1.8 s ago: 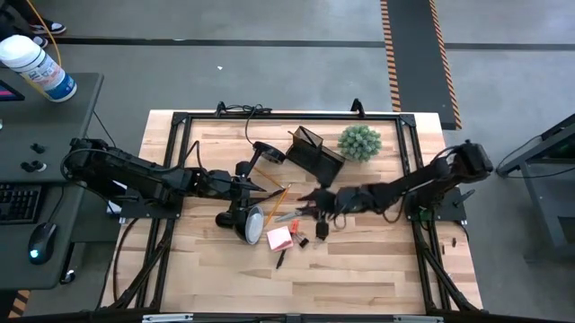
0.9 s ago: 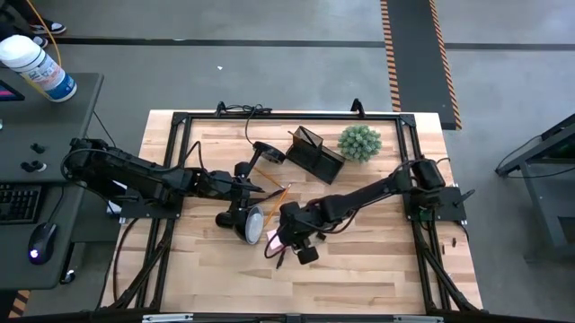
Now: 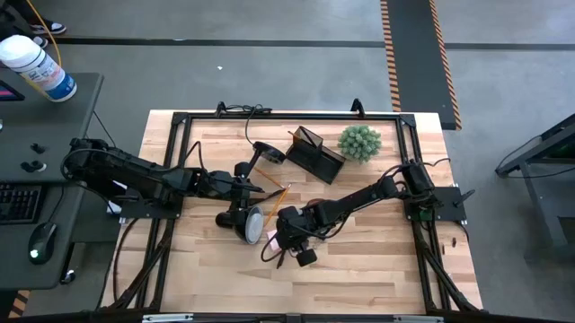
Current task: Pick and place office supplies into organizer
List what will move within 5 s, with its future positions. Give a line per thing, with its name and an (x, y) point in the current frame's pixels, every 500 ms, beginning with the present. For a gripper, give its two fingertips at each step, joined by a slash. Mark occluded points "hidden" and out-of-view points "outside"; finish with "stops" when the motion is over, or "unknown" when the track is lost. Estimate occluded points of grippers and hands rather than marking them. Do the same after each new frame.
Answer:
pink sticky note pad: (279, 239) (282, 229) (293, 205) (313, 173) (327, 158) hidden hidden hidden hidden (328, 167) (328, 167)
robot's right gripper: (286, 247)/(284, 242) (283, 239)/(283, 239) (299, 209)/(299, 209) (319, 175)/(319, 175) (325, 166)/(325, 166) (326, 167)/(326, 167) (326, 169)/(326, 169) (324, 171)/(326, 167) (309, 177)/(311, 171) (300, 193)/(300, 186) (313, 204)/(313, 197)

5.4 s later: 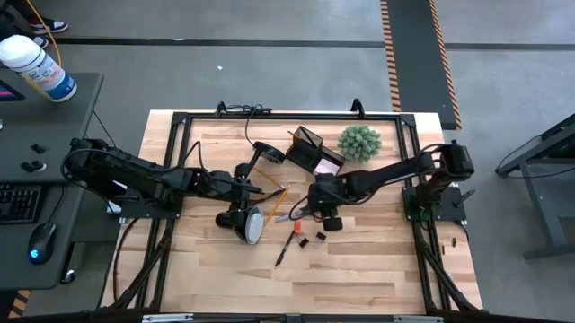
red-handled scissors: (305, 212) (305, 212) (305, 212) (305, 212) (305, 214) (305, 210) (304, 203) hidden hidden (327, 131) (326, 130)
robot's right gripper: (317, 211)/(317, 205) (319, 211)/(318, 205) (319, 212)/(317, 203) (320, 214)/(318, 205) (320, 213)/(319, 207) (319, 207)/(319, 204) (325, 189)/(325, 186) (338, 140)/(337, 136) (347, 119)/(346, 114) (340, 120)/(337, 116) (333, 124)/(330, 121)

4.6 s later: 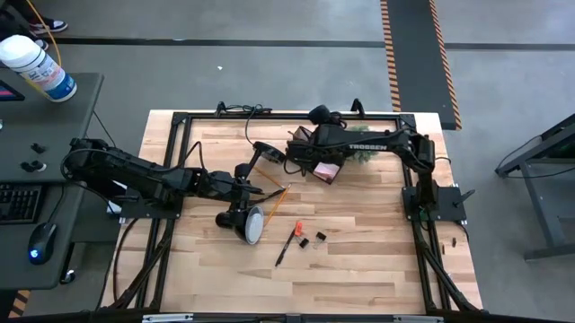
robot's right gripper: (339, 121)/(336, 118) (332, 125)/(329, 121) (330, 130)/(327, 125) (330, 126)/(328, 123) (328, 122)/(328, 122) (333, 115)/(333, 115) (351, 124)/(351, 124) (349, 126)/(349, 126) (348, 145)/(348, 145) (329, 206)/(329, 206) (316, 239)/(316, 239)

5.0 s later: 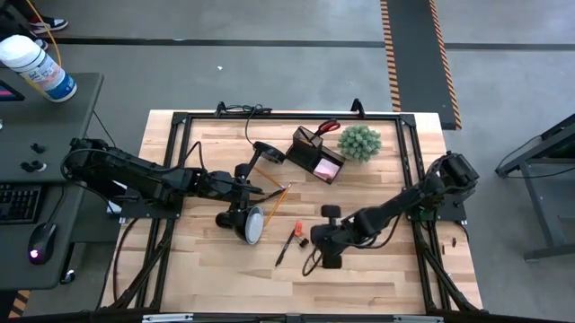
robot's right gripper: (316, 239)/(316, 239) (315, 235)/(313, 230) (303, 227)/(302, 221) (297, 230)/(294, 224) (297, 229)/(293, 223) (297, 228)/(293, 223) (299, 230)/(294, 225) (302, 229)/(298, 224) stops

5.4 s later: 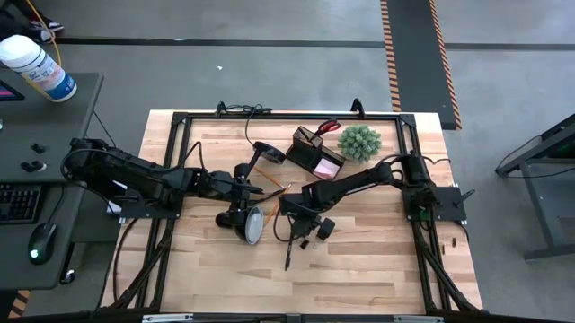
robot's left gripper: (264, 195)/(263, 201) (264, 195)/(263, 201) (264, 195)/(263, 201) (264, 195)/(263, 201) (264, 195)/(263, 201) (264, 195)/(263, 201) (264, 195)/(263, 201) (264, 195)/(263, 201) (264, 197)/(263, 203) (268, 206)/(265, 212) (273, 216)/(270, 222)
robot's right gripper: (303, 230)/(300, 227) (304, 225)/(301, 222) (307, 203)/(304, 201) (303, 168)/(301, 166) (303, 157)/(304, 153) (303, 156)/(305, 151) (303, 160)/(305, 154) (304, 157)/(306, 151) (318, 163)/(321, 157) (331, 186)/(335, 180) (339, 211)/(343, 206)

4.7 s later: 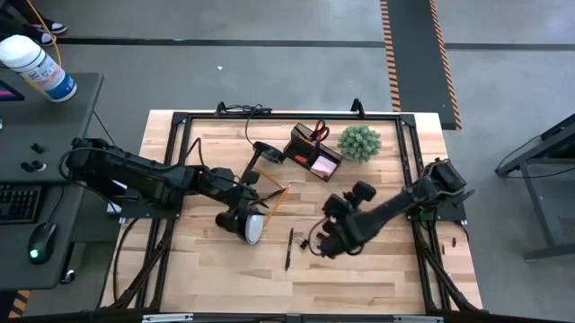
robot's left gripper: (269, 209)/(266, 215) (277, 223)/(273, 228) (288, 235)/(283, 238) (291, 224)/(287, 227) (277, 213)/(274, 217) (275, 188)/(272, 193) (270, 177)/(269, 182) (275, 183)/(275, 188) (281, 185)/(281, 190) (279, 184)/(280, 189) (277, 189)/(278, 193)
robot's right gripper: (339, 197)/(344, 192) (339, 214)/(343, 208) (338, 230)/(341, 224) (336, 230)/(339, 224) (336, 230)/(339, 224) (336, 229)/(339, 223) stops

